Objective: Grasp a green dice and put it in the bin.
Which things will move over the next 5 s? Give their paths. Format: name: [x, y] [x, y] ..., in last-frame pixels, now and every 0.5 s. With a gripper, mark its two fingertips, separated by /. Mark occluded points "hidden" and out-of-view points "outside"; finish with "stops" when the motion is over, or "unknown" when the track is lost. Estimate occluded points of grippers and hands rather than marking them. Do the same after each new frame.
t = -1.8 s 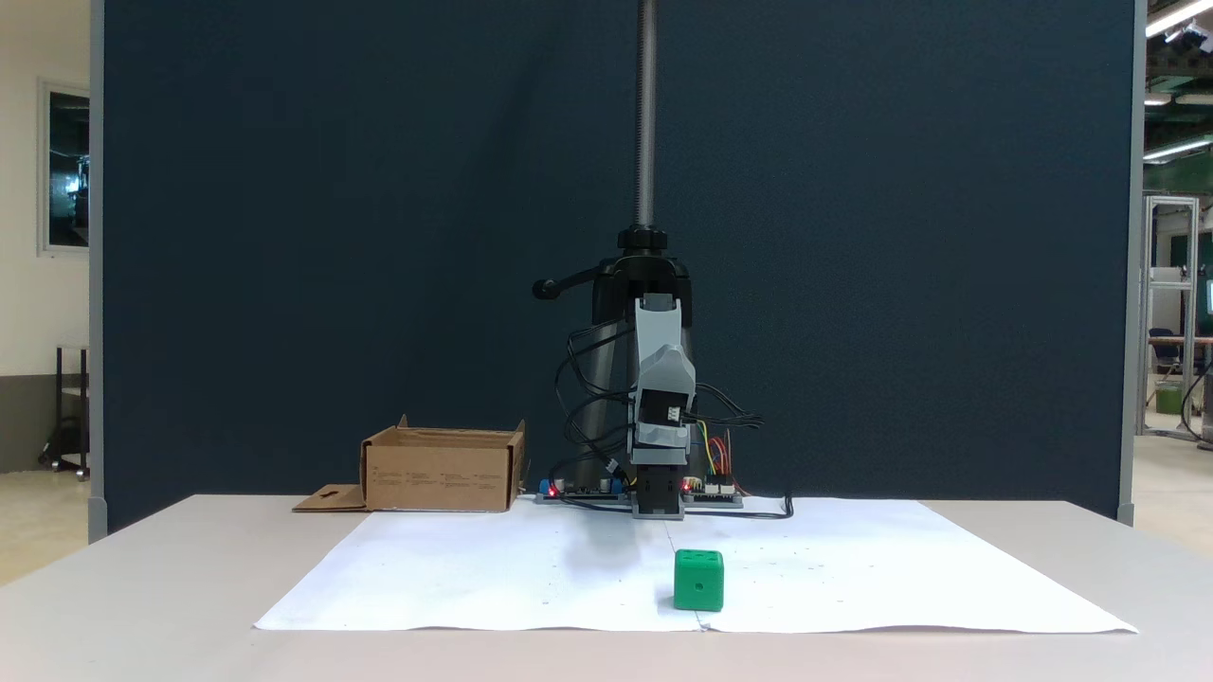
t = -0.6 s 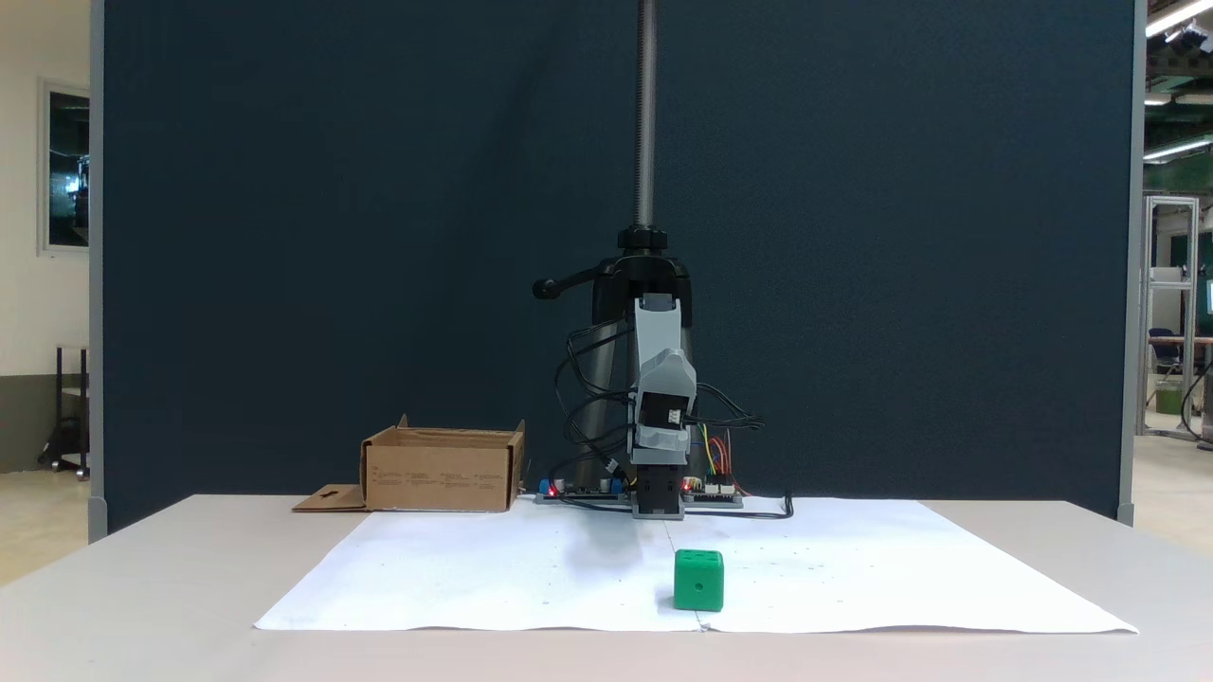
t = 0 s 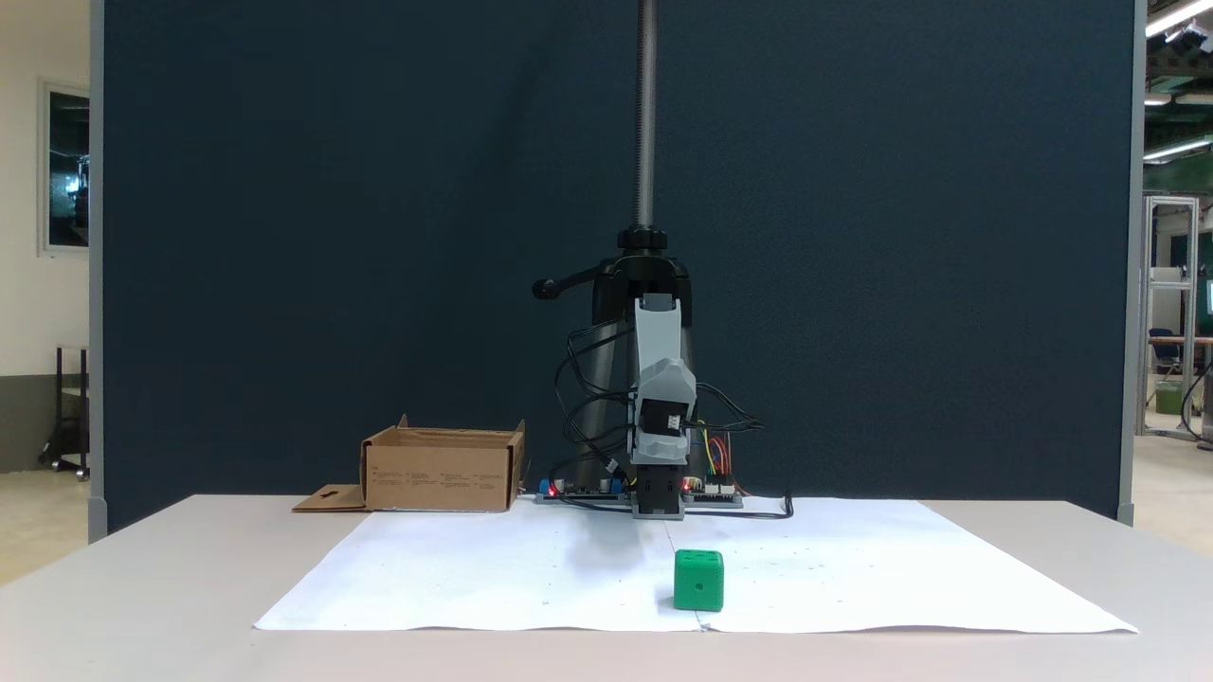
gripper: [675, 345]/[672, 407] [663, 367]/[659, 429] [673, 388]/[667, 439] [687, 457]/[680, 470] [693, 523]/[689, 521] [710, 525]/[713, 527] [723, 566]/[725, 560] [716, 595]/[719, 584] [702, 605]/[709, 593] [704, 612]/[710, 599] [713, 612]/[716, 604]

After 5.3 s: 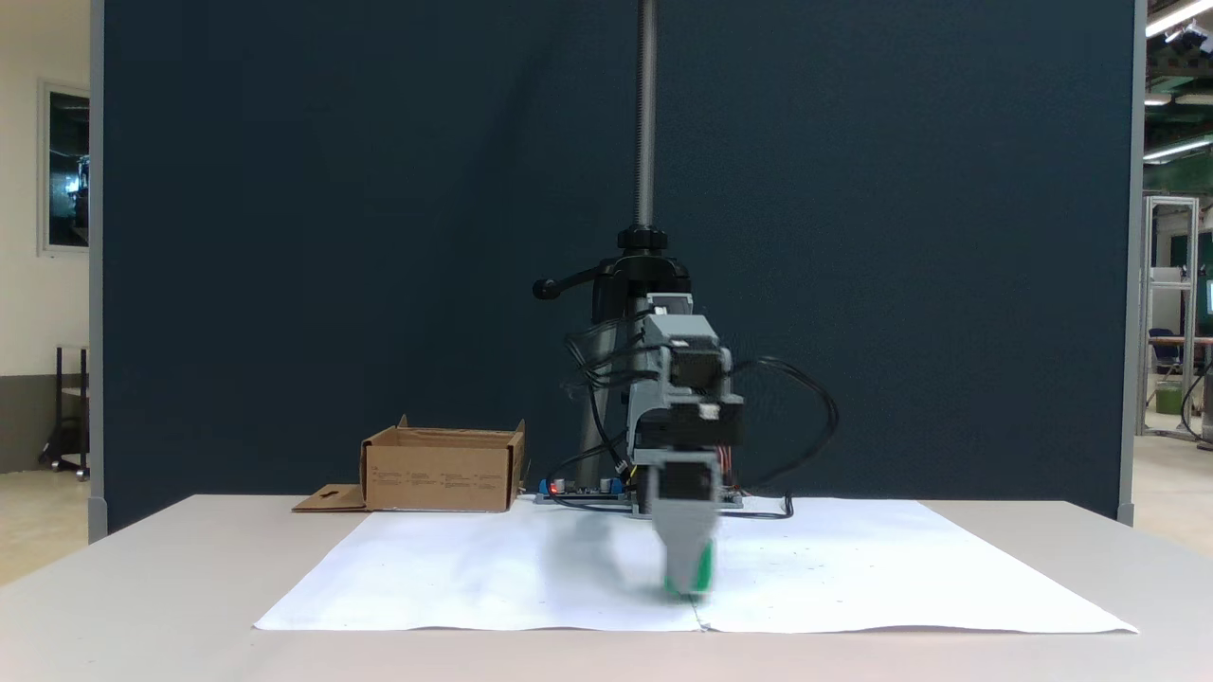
green dice: [688, 566] [553, 454] [470, 394] [463, 413] [457, 432] hidden hidden hidden hidden hidden hidden
gripper: [699, 597]/[704, 592] [502, 421]/[526, 436] [397, 362]/[423, 379] [397, 355]/[419, 370] [407, 397]/[430, 406] [399, 439]/[437, 448] [375, 399]/[418, 420] [354, 258]/[379, 309] [505, 235]/[526, 299] [659, 339]/[661, 398] [669, 412]/[668, 467]

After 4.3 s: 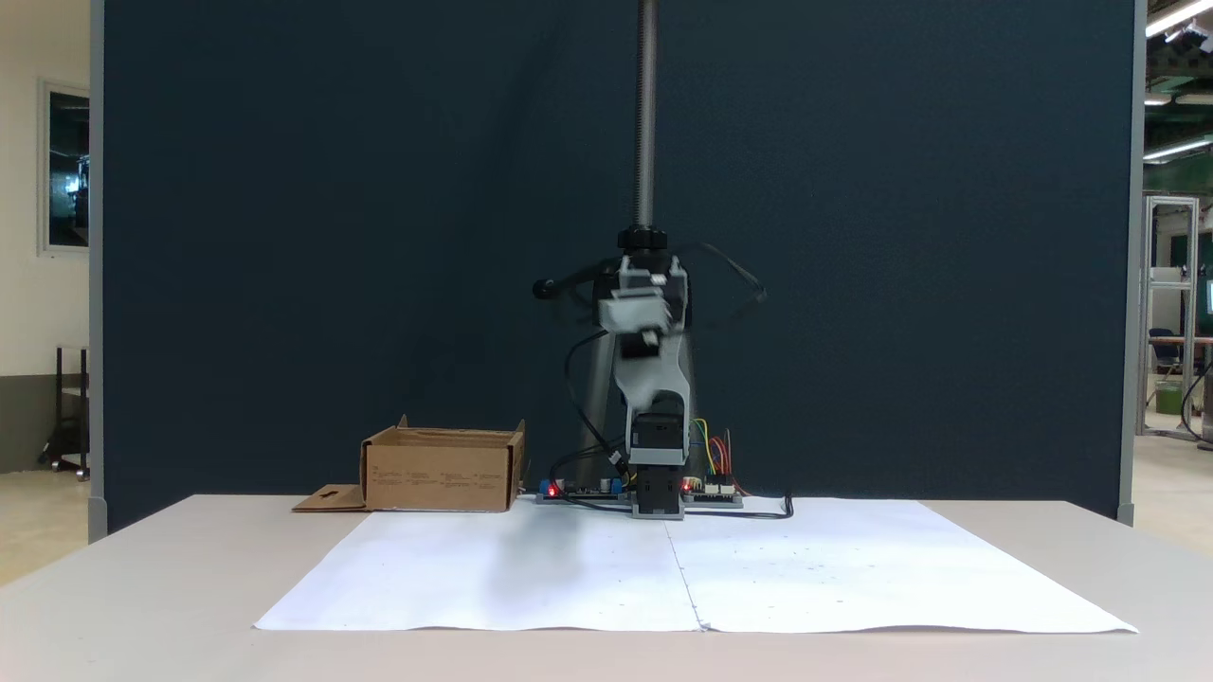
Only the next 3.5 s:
gripper: [625, 299]/[636, 359] [663, 378]/[663, 436] [668, 441]/[667, 495] [667, 385]/[668, 448] [667, 366]/[668, 429] [667, 355]/[668, 420] stops

